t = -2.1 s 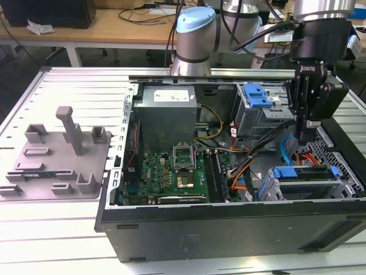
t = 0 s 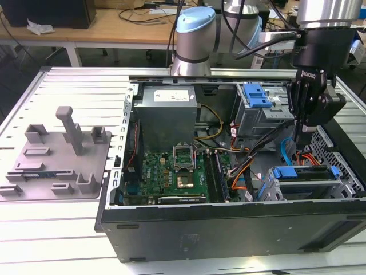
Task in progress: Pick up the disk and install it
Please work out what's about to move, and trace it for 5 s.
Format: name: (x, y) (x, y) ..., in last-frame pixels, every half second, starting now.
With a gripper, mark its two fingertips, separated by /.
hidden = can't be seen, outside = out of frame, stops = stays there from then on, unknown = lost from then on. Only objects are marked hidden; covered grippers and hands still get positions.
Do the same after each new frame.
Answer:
blue SATA cable: (287, 147) (287, 148) (288, 150) (288, 151) (289, 151) (290, 151) (290, 151) (291, 151) stops
gripper: (302, 140)/(304, 142) (304, 144)/(305, 145) (304, 146)/(306, 148) (305, 149)/(306, 151) (307, 155)/(309, 157) (306, 156)/(308, 158) (306, 155)/(307, 157) (308, 156)/(309, 158) (310, 157)/(311, 160) (312, 158)/(314, 161) (313, 159)/(315, 162)

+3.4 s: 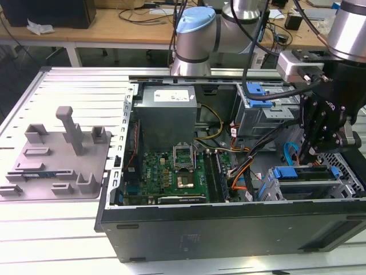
gripper: (307, 156)/(308, 158) (309, 157)/(311, 159) (312, 158)/(313, 161) (313, 159)/(314, 162) stops

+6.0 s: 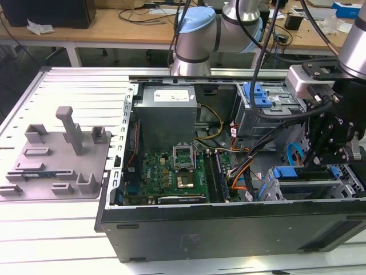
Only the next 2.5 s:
gripper: (312, 163)/(313, 165) (311, 164)/(312, 167) (310, 163)/(312, 168) (312, 156)/(317, 165) (318, 148)/(323, 157) (323, 147)/(324, 149)

